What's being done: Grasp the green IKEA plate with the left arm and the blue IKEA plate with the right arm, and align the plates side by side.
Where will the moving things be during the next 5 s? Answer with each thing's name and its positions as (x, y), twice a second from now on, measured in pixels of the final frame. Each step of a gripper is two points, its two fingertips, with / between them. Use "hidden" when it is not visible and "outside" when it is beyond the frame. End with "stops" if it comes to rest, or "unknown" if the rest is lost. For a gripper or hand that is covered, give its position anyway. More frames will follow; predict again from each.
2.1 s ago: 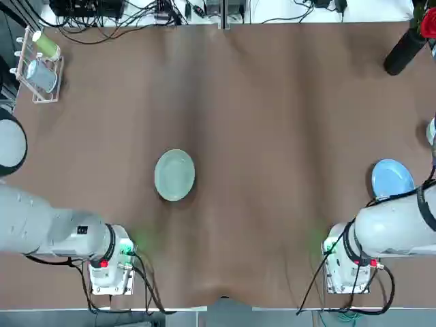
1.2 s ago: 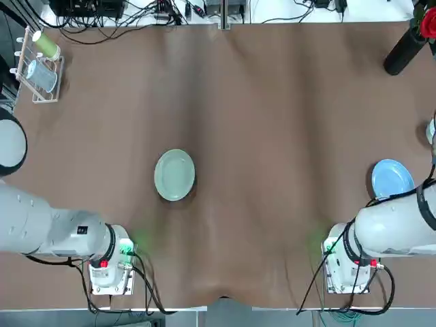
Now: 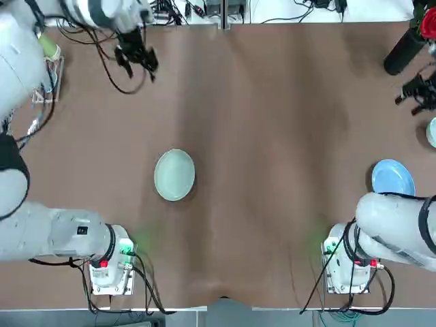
blue plate: (393, 183) (393, 183) (393, 183) (392, 182) (387, 178) (377, 172) (365, 164) (352, 157) (341, 153) (331, 148) (318, 144)
left gripper: (131, 77)/(153, 82) (151, 123)/(172, 131) (163, 145)/(182, 154) (167, 157)/(186, 166) (169, 167)/(187, 175) (168, 170)/(186, 178) (170, 168)/(187, 177) (174, 161)/(191, 170) stops
right gripper: (396, 103)/(412, 114) (390, 140)/(403, 151) (376, 165)/(386, 174) (369, 166)/(381, 175) (364, 158)/(374, 168) (355, 149)/(364, 159) (344, 139)/(353, 150) (332, 132)/(340, 142) (323, 126)/(330, 137) (314, 122)/(320, 133) (302, 117)/(308, 129)

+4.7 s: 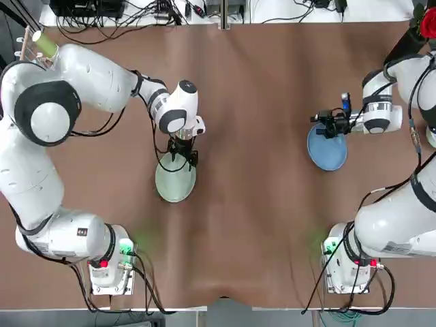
green plate: (175, 177) (176, 177) (180, 175) (184, 171) (189, 166) (193, 159) (196, 151) (198, 144) (199, 138) (199, 131) (199, 126)
blue plate: (327, 146) (313, 142) (300, 136) (289, 133) (283, 131) (277, 130) (272, 129) (270, 128) (266, 127) (263, 126) (260, 124)
left gripper: (173, 161)/(190, 171) (175, 162)/(192, 170) (178, 159)/(195, 166) (182, 154)/(199, 161) (187, 149)/(203, 155) (190, 143)/(207, 149) (192, 135)/(209, 140) (194, 128)/(211, 132) (194, 122)/(211, 126) (194, 119)/(211, 122) (194, 113)/(211, 116)
right gripper: (310, 120)/(316, 131) (297, 115)/(303, 128) (286, 109)/(291, 123) (275, 105)/(280, 119) (268, 103)/(272, 118) (262, 102)/(266, 117) (258, 100)/(262, 115) (255, 99)/(260, 115) (252, 97)/(256, 113) (249, 96)/(253, 111) (246, 94)/(250, 110)

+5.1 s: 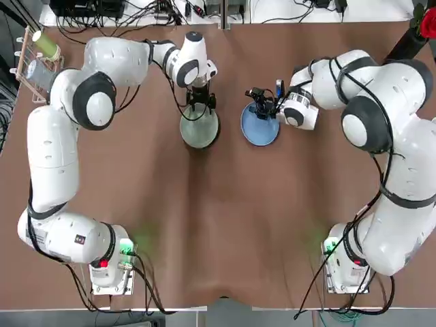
green plate: (199, 125) (200, 123) (201, 121) (202, 119) (202, 117) (202, 115) (202, 115) (203, 114) stops
blue plate: (260, 123) (258, 121) (254, 119) (251, 116) (247, 115) (245, 114) (243, 113) stops
left gripper: (193, 112)/(211, 114) (193, 111)/(211, 114) (196, 109)/(213, 112) (196, 106)/(213, 109) (197, 104)/(214, 106) (196, 103)/(213, 105) (196, 102)/(213, 104) stops
right gripper: (245, 93)/(249, 110) (243, 91)/(247, 106) (238, 89)/(242, 105) (234, 87)/(238, 103) (230, 87)/(234, 102) (227, 87)/(231, 102) (225, 86)/(229, 102) (223, 87)/(228, 102) (220, 86)/(224, 102) (221, 85)/(225, 101) (222, 83)/(228, 100)

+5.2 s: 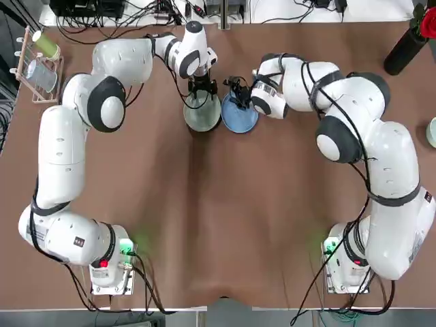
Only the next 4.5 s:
left gripper: (196, 99)/(213, 100) (196, 99)/(213, 100) (196, 95)/(213, 96) (192, 91)/(210, 93) (196, 97)/(214, 100) (176, 61)/(196, 67) outside outside outside outside
right gripper: (223, 82)/(230, 99) (227, 72)/(235, 89) (238, 56)/(246, 71) (257, 36)/(266, 48) (281, 19)/(294, 27) (317, 17)/(334, 14) (350, 13)/(371, 9) (370, 12)/(395, 10) (377, 7)/(403, 5) (384, 1)/(411, 1)

